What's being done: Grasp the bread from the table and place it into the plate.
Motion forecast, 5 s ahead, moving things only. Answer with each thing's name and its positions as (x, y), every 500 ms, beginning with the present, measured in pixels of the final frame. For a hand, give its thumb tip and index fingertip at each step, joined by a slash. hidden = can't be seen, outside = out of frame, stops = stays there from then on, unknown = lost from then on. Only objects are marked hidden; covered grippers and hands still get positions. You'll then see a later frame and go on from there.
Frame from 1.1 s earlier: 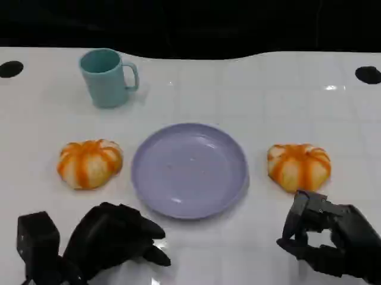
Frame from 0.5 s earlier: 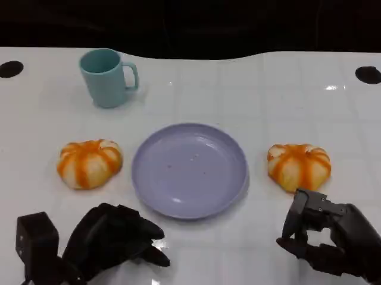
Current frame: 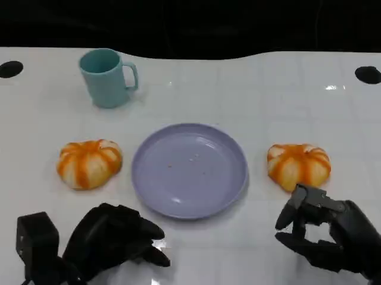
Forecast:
orange striped bread roll: (299, 168) (299, 168) (299, 168) (299, 168) (299, 168) (296, 165) (292, 159) (289, 154) (264, 153) (226, 155) (196, 160)
right black robot hand: (276, 236)/(277, 229) (288, 224)/(281, 189) (300, 213)/(284, 150) (298, 203)/(280, 138) (296, 201)/(276, 141) (293, 198)/(275, 146) (288, 191)/(272, 150) (284, 185)/(270, 154) (261, 183)/(247, 156) (226, 185)/(210, 158) (198, 186)/(180, 157)

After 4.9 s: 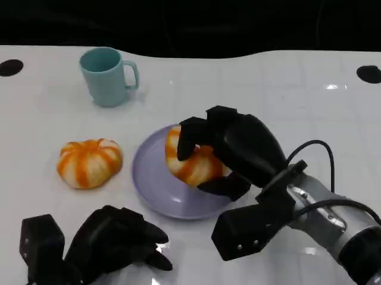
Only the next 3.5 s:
orange striped bread roll: (196, 156) (194, 174) (189, 185) (186, 188) stops
right black robot hand: (198, 186)/(181, 159) (199, 184)/(177, 146) (207, 183)/(183, 139) (223, 194)/(207, 160) (241, 213)/(239, 197) (261, 237)/(268, 232) (281, 247)/(289, 244) (279, 249)/(286, 247)

